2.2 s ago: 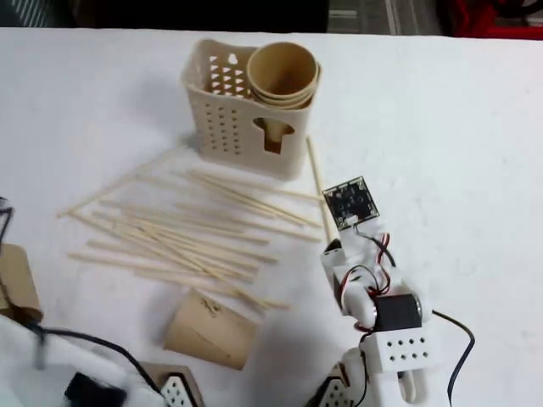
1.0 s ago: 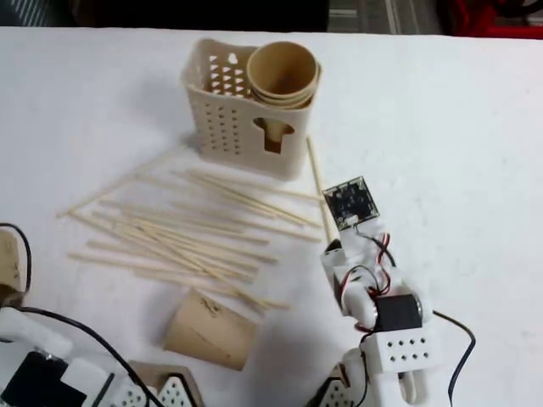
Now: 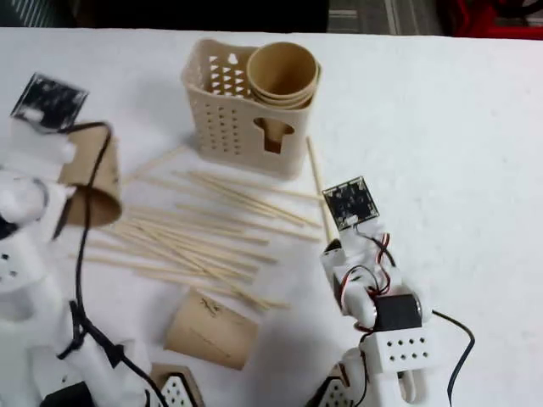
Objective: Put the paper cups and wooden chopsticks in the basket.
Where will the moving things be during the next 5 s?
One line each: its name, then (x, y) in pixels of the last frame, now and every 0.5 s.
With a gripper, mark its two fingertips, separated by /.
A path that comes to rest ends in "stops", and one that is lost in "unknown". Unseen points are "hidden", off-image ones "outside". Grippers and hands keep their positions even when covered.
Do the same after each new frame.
brown paper cup: (90, 176) (181, 114) (252, 90) (270, 84) (276, 81) (280, 76) stops
left gripper: (78, 193)/(66, 188) (166, 138)/(155, 132) (236, 111)/(226, 104) (258, 89)/(248, 83) (265, 74)/(254, 67) (260, 86)/(245, 73) (252, 111)/(232, 93) (228, 191)/(206, 168) (205, 271)/(179, 244) (192, 310)/(171, 286) (207, 325)/(182, 307)

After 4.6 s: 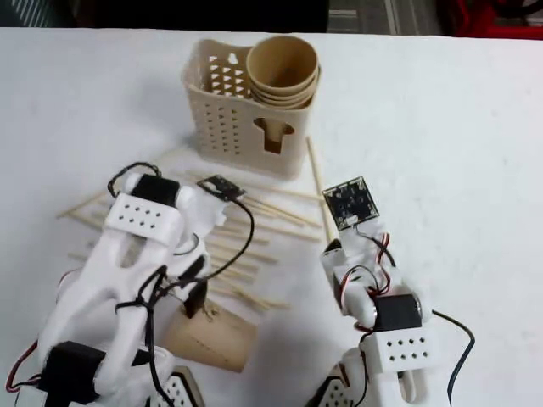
brown paper cup with print: (210, 333) (212, 337) (214, 335) (216, 330) (216, 330) (216, 330) (215, 330) (213, 328) (210, 318) (207, 308) (230, 204)
left gripper: (190, 315)/(170, 293) (208, 324)/(184, 306) (213, 306)/(191, 291) (206, 242)/(187, 230) (115, 225)/(97, 220) (64, 229)/(48, 228) (56, 231)/(41, 231) stops
right gripper: (333, 244)/(346, 239) (333, 244)/(346, 239) (333, 244)/(346, 239) (332, 245)/(346, 240) (296, 265)/(316, 247) (248, 312)/(276, 259) (223, 340)/(254, 275) (212, 346)/(242, 288) (211, 339)/(237, 286) (211, 332)/(232, 284) (236, 235)/(262, 198)

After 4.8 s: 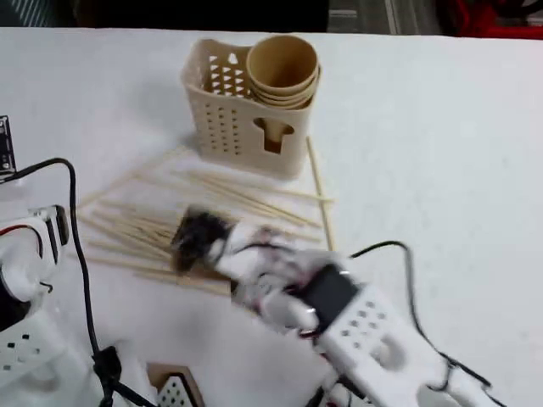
brown paper cup: (283, 73) (283, 73) (283, 74) (284, 77) (285, 80) stops
brown paper cup with print: (219, 254) (246, 128) (267, 28) (267, 31) (267, 34) (268, 37) (270, 41) (276, 51) (279, 61) (283, 71) (284, 75)
left gripper: (56, 231)/(41, 231) (62, 226)/(43, 229) (68, 222)/(46, 227) (75, 224)/(53, 229) (82, 225)/(60, 230) (87, 227)/(66, 232) stops
right gripper: (231, 287)/(250, 242) (244, 158)/(279, 133) (255, 56)/(302, 46) (259, 58)/(304, 46) (263, 60)/(306, 45) (270, 51)/(318, 44) (297, 63)/(321, 58) (312, 70)/(331, 64) (311, 71)/(330, 66) (310, 72)/(329, 67) (320, 125)/(338, 119)

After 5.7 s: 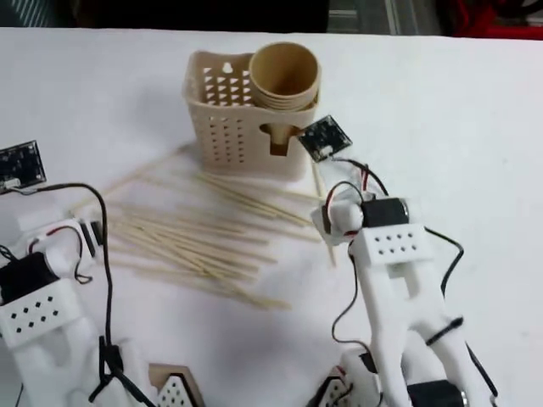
wooden chopstick: (322, 201) (322, 201) (324, 213) (326, 226) (323, 240) (297, 241) (281, 238) (277, 239) (271, 240) (264, 241) (258, 242)
wooden chopstick: (261, 187) (261, 188) (259, 193) (257, 199) (257, 206) (255, 210) (249, 215) (243, 221) (243, 226) (245, 232) (246, 236)
right gripper: (317, 212)/(338, 203) (309, 208)/(338, 195) (311, 217)/(334, 207) (313, 227)/(331, 220) (321, 248)/(334, 240) (303, 256)/(320, 241) (274, 248)/(296, 229) (246, 239)/(274, 218) (242, 242)/(268, 223) (243, 248)/(266, 231) (245, 252)/(263, 238)

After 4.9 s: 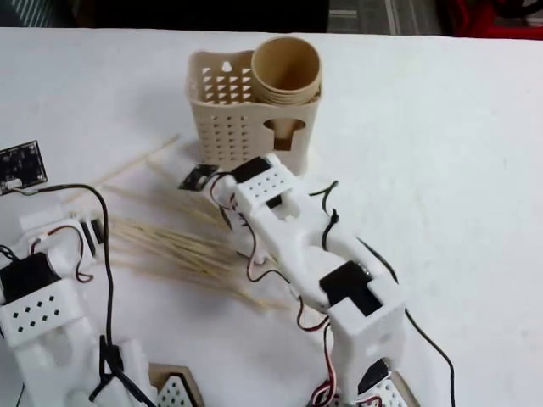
wooden chopstick: (259, 242) (257, 243) (259, 233) (232, 179) (204, 124) (187, 73) (213, 38) (223, 55) (217, 73) (212, 87) (212, 87)
left gripper: (98, 233)/(76, 237) (98, 233)/(76, 237) (98, 233)/(77, 237) (98, 233)/(77, 237) (98, 233)/(77, 237) (99, 233)/(77, 237) (99, 233)/(78, 237) (99, 233)/(78, 237) (95, 228)/(74, 233) (94, 225)/(73, 229) (118, 239)/(98, 231)
right gripper: (244, 253)/(265, 237) (246, 251)/(256, 242) (246, 235)/(255, 226) (225, 190)/(236, 182) (204, 146)/(216, 137) (189, 94)/(202, 86) (199, 10)/(213, 10) (214, 46)/(229, 41) (234, 89)/(250, 82) (257, 140)/(273, 131) (292, 200)/(306, 193)

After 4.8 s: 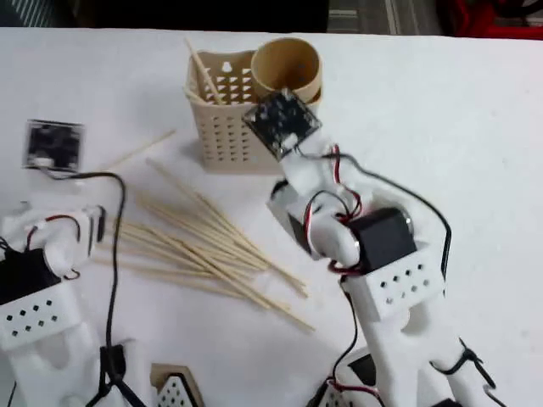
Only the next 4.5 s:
wooden chopstick: (205, 265) (205, 265) (205, 265) (205, 265) (208, 254) (246, 252) (220, 227) (206, 192) (213, 142) (204, 132)
left gripper: (99, 227)/(79, 227) (146, 256)/(126, 237) (192, 276)/(180, 242) (206, 280)/(199, 237) (209, 263)/(205, 246) (212, 263)/(210, 253) (188, 237)/(185, 227) (172, 204)/(167, 195) (169, 161)/(163, 152) (160, 152)/(153, 144)
right gripper: (276, 188)/(290, 180) (316, 219)/(331, 212) (344, 209)/(360, 205) (344, 210)/(360, 207) (344, 210)/(360, 207) (344, 210)/(360, 207) (352, 207)/(367, 204) (358, 205)/(373, 202) stops

